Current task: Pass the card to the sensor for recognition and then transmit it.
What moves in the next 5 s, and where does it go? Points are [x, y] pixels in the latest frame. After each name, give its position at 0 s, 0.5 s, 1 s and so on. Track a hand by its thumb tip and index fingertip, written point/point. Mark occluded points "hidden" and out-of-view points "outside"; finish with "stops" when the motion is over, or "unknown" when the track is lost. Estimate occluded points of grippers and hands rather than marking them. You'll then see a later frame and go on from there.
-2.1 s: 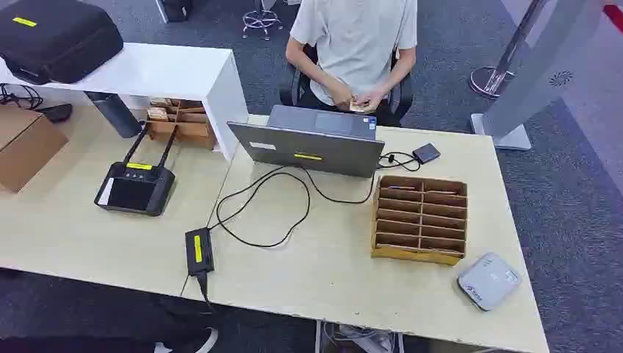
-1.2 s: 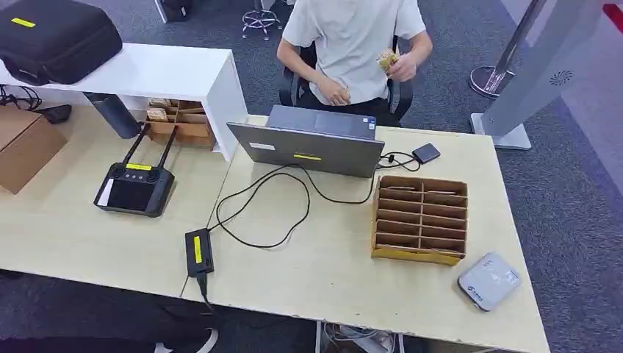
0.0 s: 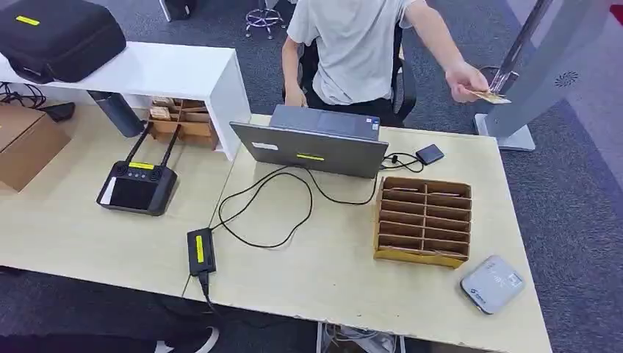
yellow card: [489, 97] [520, 108] [530, 110] [541, 112] [510, 117] [444, 116] hidden [429, 142] hidden hidden hidden
human hand on the right: [479, 89]/[477, 97] [508, 101]/[502, 109] [518, 101]/[510, 110] [528, 101]/[518, 111] [506, 105]/[497, 114] [447, 106]/[440, 111] [421, 106]/[414, 111] [424, 119]/[416, 123] [435, 129]/[426, 134] [429, 124]/[424, 132] [369, 99]/[372, 107]
robot hand: outside outside outside outside [558, 101]/[567, 24] [451, 126]/[439, 63] [414, 145]/[393, 85] [425, 148]/[404, 86] [439, 143]/[424, 99] [444, 137]/[436, 118] [450, 139]/[443, 121]

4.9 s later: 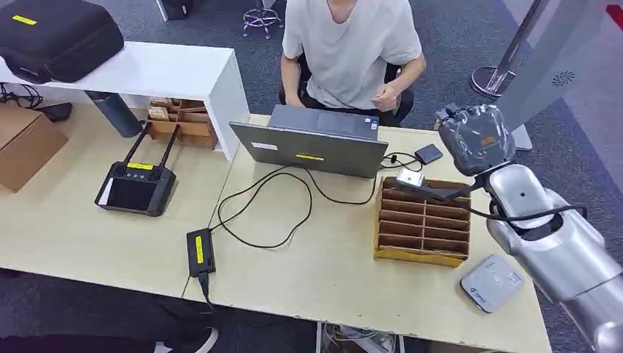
yellow card: hidden hidden [542, 148] [544, 158] [544, 191] [527, 237] [508, 261] [491, 268] [490, 259] [501, 217] [512, 176]
human hand on the left: [304, 105]/[298, 115] [340, 103]/[335, 112] [343, 97]/[341, 111] stops
human hand on the right: [375, 98]/[378, 106] [346, 101]/[348, 111] [344, 94]/[346, 107] [343, 95]/[343, 107] [345, 95]/[344, 108] [348, 96]/[346, 111] [347, 97]/[347, 112] stops
robot hand: [445, 138]/[437, 120] [471, 142]/[465, 125] [521, 149]/[515, 133] [542, 161]/[534, 145] [543, 192]/[534, 175] [525, 239]/[515, 224] [507, 263]/[497, 251] [489, 270]/[479, 257] [488, 261]/[479, 249] [499, 221]/[490, 208] [509, 180]/[501, 167]

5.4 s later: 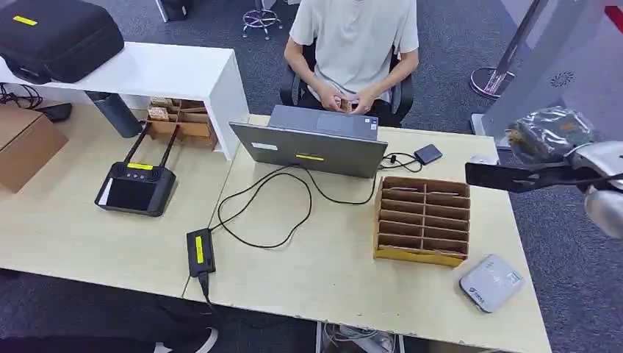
yellow card: [521, 142] hidden hidden hidden hidden [381, 84] [348, 97] [349, 97] [348, 96] [349, 98] [350, 100]
human hand on the left: [346, 97]/[342, 111] [345, 99]/[337, 111] [341, 101]/[331, 111] [331, 104]/[324, 112] [325, 105]/[320, 113] [330, 102]/[323, 111] [342, 93]/[338, 108] [344, 93]/[344, 108] [344, 92]/[346, 107] [345, 94]/[346, 109] [346, 96]/[346, 110]
human hand on the right: [348, 97]/[351, 113] [383, 93]/[377, 105] [419, 89]/[406, 99] [454, 93]/[448, 104] [456, 90]/[450, 100] [389, 80]/[382, 89] [353, 93]/[349, 101] [347, 91]/[346, 105] [344, 86]/[346, 103] [344, 90]/[347, 107] [344, 94]/[349, 110]
robot hand: [518, 148]/[509, 134] [511, 124]/[503, 106] [504, 105]/[496, 84] [491, 106]/[483, 85] [483, 112]/[475, 74] [484, 121]/[473, 59] [473, 147]/[461, 78] [459, 180]/[449, 112] [451, 238]/[451, 172] [436, 265]/[450, 200] [426, 284]/[451, 220]

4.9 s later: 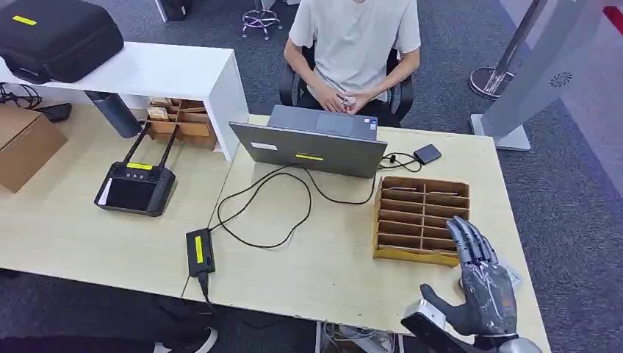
robot hand: [423, 287]/[450, 222] [438, 272]/[455, 210] [453, 258]/[459, 199] [466, 247]/[464, 189] [471, 249]/[465, 192] [477, 259]/[469, 203] [469, 270]/[461, 214] [458, 271]/[449, 215] [442, 266]/[435, 208] [432, 262]/[429, 207] [431, 279]/[426, 220]

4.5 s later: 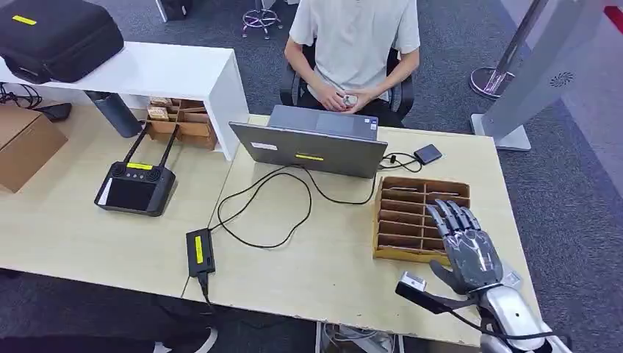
robot hand: [432, 262]/[429, 207] [431, 279]/[426, 220] [434, 286]/[430, 229] [433, 276]/[430, 220] [431, 266]/[430, 211] [430, 258]/[430, 203] [431, 257]/[430, 203] [431, 257]/[430, 203] [433, 254]/[432, 200] [440, 251]/[439, 197] [445, 249]/[444, 194]

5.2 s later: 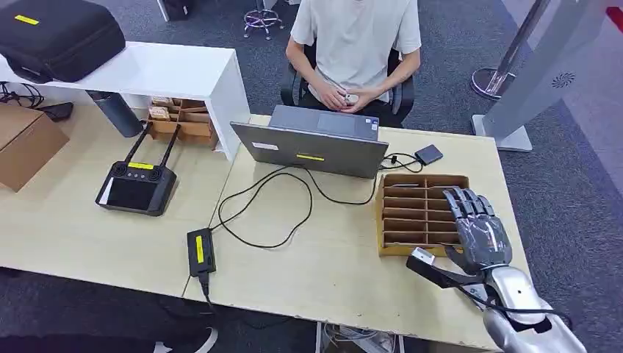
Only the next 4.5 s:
robot hand: [448, 249]/[445, 192] [448, 255]/[444, 198] [447, 259]/[439, 203] [460, 251]/[445, 194] [460, 245]/[443, 193] [458, 237]/[440, 197] [452, 233]/[441, 213] [447, 235]/[432, 204] [448, 241]/[421, 195] [448, 241]/[421, 193]

